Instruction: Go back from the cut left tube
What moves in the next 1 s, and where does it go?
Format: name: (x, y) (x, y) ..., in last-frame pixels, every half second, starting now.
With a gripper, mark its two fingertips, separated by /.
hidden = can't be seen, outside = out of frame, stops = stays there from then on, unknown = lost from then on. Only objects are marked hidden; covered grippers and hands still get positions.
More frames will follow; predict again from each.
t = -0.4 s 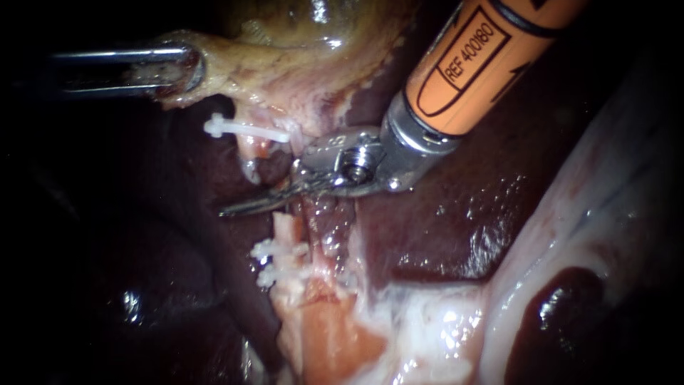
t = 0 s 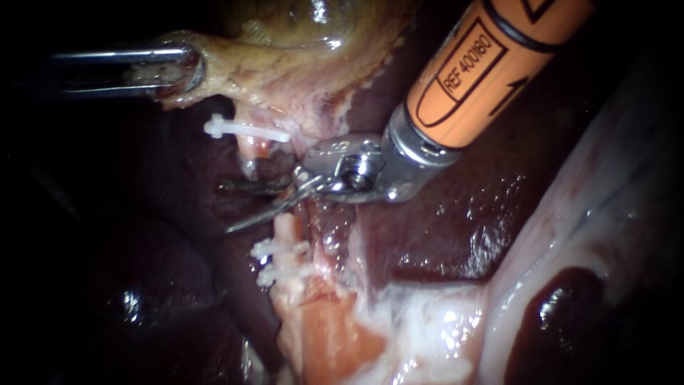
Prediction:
right gripper: (218, 186)/(226, 232) (252, 201)/(256, 260) (391, 171)/(397, 238)

